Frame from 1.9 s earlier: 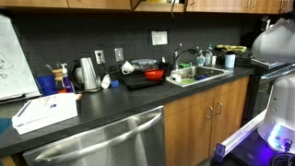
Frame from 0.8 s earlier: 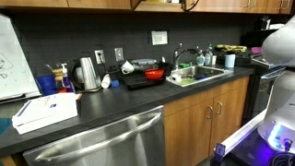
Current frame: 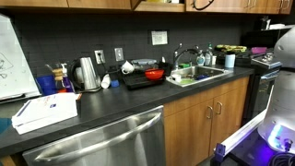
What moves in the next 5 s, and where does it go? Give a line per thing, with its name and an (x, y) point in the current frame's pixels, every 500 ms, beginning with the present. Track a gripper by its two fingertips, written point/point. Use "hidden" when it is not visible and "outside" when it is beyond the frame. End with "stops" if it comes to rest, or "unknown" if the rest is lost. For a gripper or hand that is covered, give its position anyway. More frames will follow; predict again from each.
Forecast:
tan and green cardboard box: hidden hidden (157, 0) (156, 6) (155, 11) (153, 15) (150, 20) (148, 26) (145, 30) (140, 34) (137, 37)
gripper: outside outside outside outside (157, 1)/outside (156, 6)/(153, 4) (153, 12)/(150, 10) (150, 20)/(147, 19) (146, 23)/(143, 22) (141, 27)/(139, 26) (136, 29)/(133, 29)

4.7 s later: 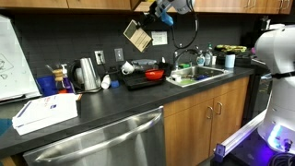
tan and green cardboard box: (138, 36) (135, 38) (133, 41) (135, 46) (135, 51) (132, 55) (127, 58) (123, 60) (119, 63) (115, 65) (113, 68)
gripper: (139, 29)/(136, 28) (133, 29)/(130, 29) (135, 33)/(133, 33) (135, 40)/(133, 39) (135, 45)/(133, 45) (133, 48)/(130, 48) (127, 50)/(125, 50) (124, 53)/(122, 52) (118, 54)/(115, 53) (114, 56)/(112, 56) (113, 60)/(111, 60)

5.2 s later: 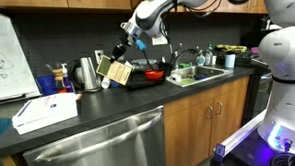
tan and green cardboard box: (114, 70) (115, 74) (112, 76) (108, 77) (103, 77) (98, 71) (93, 60) (89, 65) (90, 77) (93, 76) (96, 75)
gripper: (114, 62)/(112, 62) (114, 66)/(113, 67) (112, 68)/(110, 69) (110, 69)/(108, 70) (103, 67)/(101, 67) (101, 66)/(98, 66) (98, 51)/(94, 51) (94, 56)/(92, 57) (94, 67)/(93, 70) (97, 65)/(96, 67) (99, 65)/(98, 67)

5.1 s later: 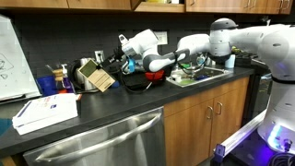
tan and green cardboard box: (97, 75) (97, 81) (98, 84) (99, 85) (102, 85) (106, 86) stops
gripper: (99, 66)/(98, 67) (99, 72)/(97, 74) (100, 74)/(98, 77) (101, 75)/(99, 77) (102, 73)/(98, 77) (101, 70)/(97, 75) (98, 64)/(95, 69) (95, 51)/(92, 56) (99, 45)/(96, 51) (102, 36)/(98, 41) (113, 35)/(109, 40)

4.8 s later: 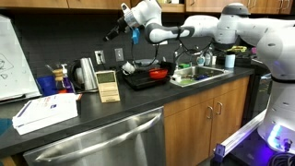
gripper: (108, 35)/(104, 40) (116, 35)/(112, 40) (120, 34)/(116, 40) (127, 35)/(123, 41) (133, 30)/(129, 37) (137, 21)/(134, 28) (141, 18)/(137, 25) (145, 11)/(140, 15) (149, 8)/(144, 11) outside outside

